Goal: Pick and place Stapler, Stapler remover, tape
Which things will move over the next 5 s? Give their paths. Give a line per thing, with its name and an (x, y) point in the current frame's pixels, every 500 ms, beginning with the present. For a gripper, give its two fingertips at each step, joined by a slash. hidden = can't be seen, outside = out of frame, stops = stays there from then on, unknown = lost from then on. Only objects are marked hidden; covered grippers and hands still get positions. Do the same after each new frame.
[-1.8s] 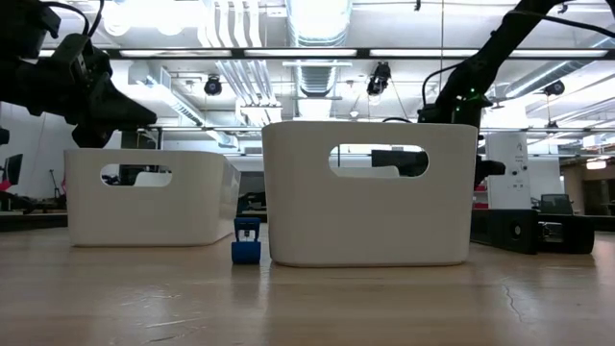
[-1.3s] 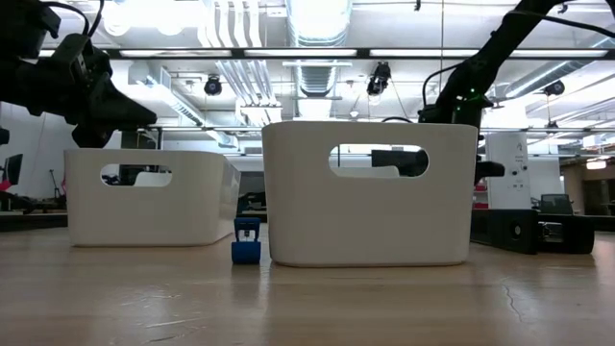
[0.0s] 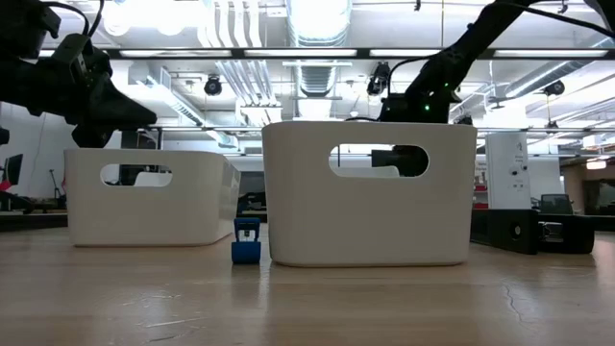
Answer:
robot's right gripper: (418, 204)/(433, 202) (389, 191)/(402, 193) (410, 207)/(425, 205) (418, 219)/(430, 216) (430, 210)/(443, 205) (439, 203)/(457, 194) (444, 209)/(463, 200) (444, 213)/(461, 206) (450, 205)/(462, 199) (444, 203)/(462, 195) (439, 205)/(456, 201)

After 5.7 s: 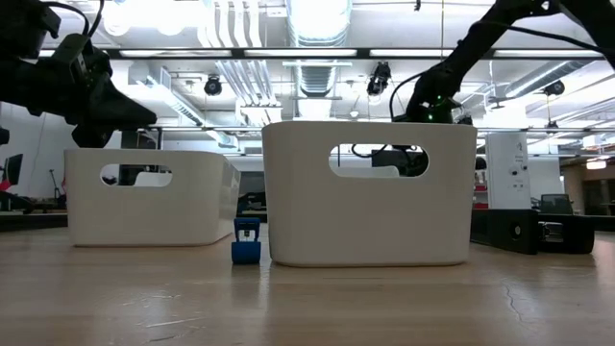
robot's right gripper: (452, 212)/(461, 209) (458, 210)/(461, 209) (422, 187)/(430, 186) (409, 207)/(430, 206) (410, 198)/(430, 196) (377, 191)/(394, 193) (365, 193)/(376, 195) (370, 200)/(378, 197) (371, 212)/(377, 209) (373, 212)/(374, 212) (370, 199)/(370, 199)

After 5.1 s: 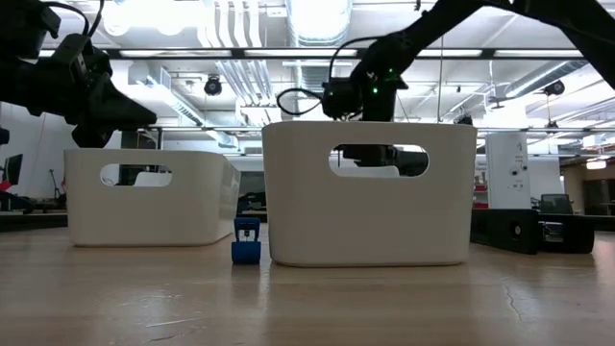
black stapler: hidden hidden (334, 115) (343, 161) (357, 181) hidden hidden hidden hidden hidden hidden
robot's right gripper: (369, 196)/(370, 196) (354, 137)/(354, 137) (351, 80)/(351, 80) (358, 134)/(358, 134) (362, 158)/(362, 158) (366, 156)/(361, 158) (297, 75)/(297, 83) (277, 136)/(281, 141) (296, 192)/(298, 192) (295, 204)/(296, 204) (293, 213)/(294, 212)

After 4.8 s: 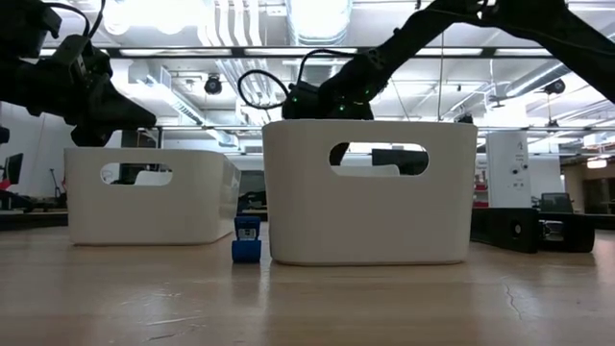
teal staple remover: hidden hidden hidden hidden (307, 86) (324, 131) (333, 165) hidden hidden hidden hidden
robot's right gripper: (293, 213)/(294, 213) (293, 213)/(294, 212) (289, 204)/(289, 204) (291, 163)/(291, 163) (304, 80)/(304, 80) (331, 114)/(331, 114) (340, 152)/(340, 152) (349, 147)/(345, 149) (351, 105)/(351, 106) (417, 54)/(416, 54) (478, 36)/(477, 37)

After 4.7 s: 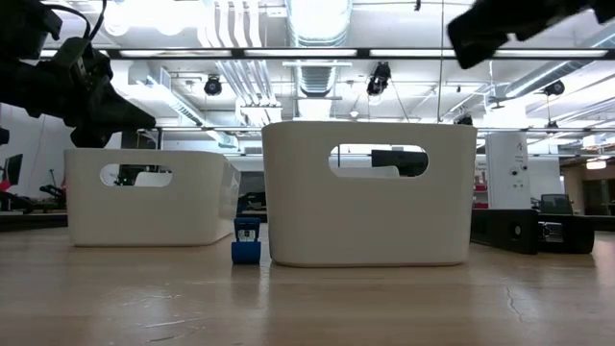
robot's left gripper: (150, 129)/(150, 127) (150, 128)/(150, 127) (155, 119)/(156, 117) (159, 72)/(160, 70) (169, 140)/(180, 123) (174, 165)/(194, 146) (199, 190)/(219, 175) (208, 191)/(226, 177) (217, 195)/(217, 195) (223, 190)/(229, 187) (209, 201)/(228, 198)
robot's right gripper: (449, 30)/(449, 30) (494, 35)/(493, 35) (513, 26)/(512, 27) outside (484, 8)/(484, 8) (485, 18)/(484, 18) (486, 26)/(485, 27) (489, 44)/(488, 44) stops

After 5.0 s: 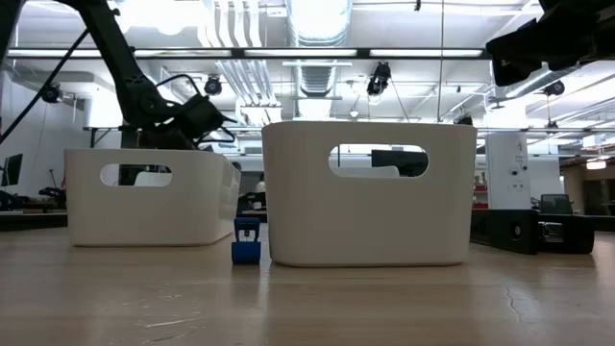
red tape roll: hidden hidden hidden hidden hidden (330, 44) (387, 34) (420, 41) (426, 43) (427, 43) (435, 32)
robot's left gripper: (209, 201)/(228, 198) (202, 205)/(220, 207) (205, 205)/(217, 207) (228, 199)/(232, 199) (293, 136)/(296, 132) (342, 30)/(342, 22) (396, 11)/(397, 1) (439, 28)/(442, 18) (437, 25)/(440, 16) (437, 23)/(440, 13) (436, 29)/(441, 10)
robot's right gripper: (489, 48)/(488, 48) (489, 48)/(488, 48) (485, 58)/(485, 58) (484, 54)/(484, 54) (480, 51)/(480, 51) (451, 46)/(449, 49) (429, 36)/(417, 54) (430, 34)/(416, 56) (428, 47)/(413, 68) (414, 52)/(406, 64) (419, 49)/(416, 54)

